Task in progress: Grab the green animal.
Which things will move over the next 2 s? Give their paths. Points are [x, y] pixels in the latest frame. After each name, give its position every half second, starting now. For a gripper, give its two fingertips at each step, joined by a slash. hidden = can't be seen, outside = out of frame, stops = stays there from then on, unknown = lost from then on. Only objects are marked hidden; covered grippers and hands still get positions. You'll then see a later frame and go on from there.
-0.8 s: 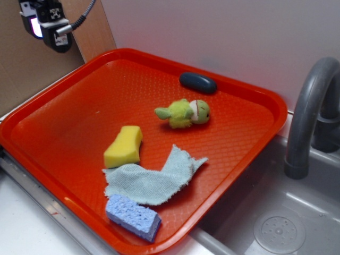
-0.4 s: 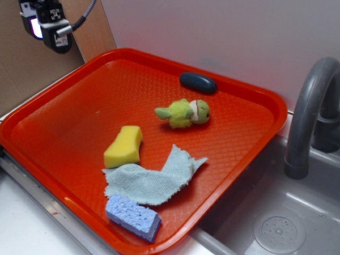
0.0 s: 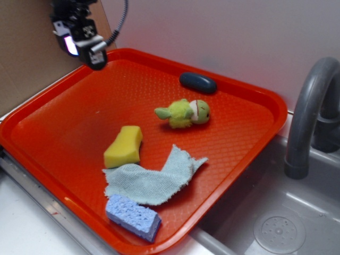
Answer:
green plush animal: [185, 113] [185, 113] [185, 113] [184, 113] [167, 113]
robot's right gripper: [81, 55]/[100, 65] [151, 70]/[160, 88] [193, 97]/[198, 119] [199, 108]/[203, 126] [180, 101]/[188, 114]

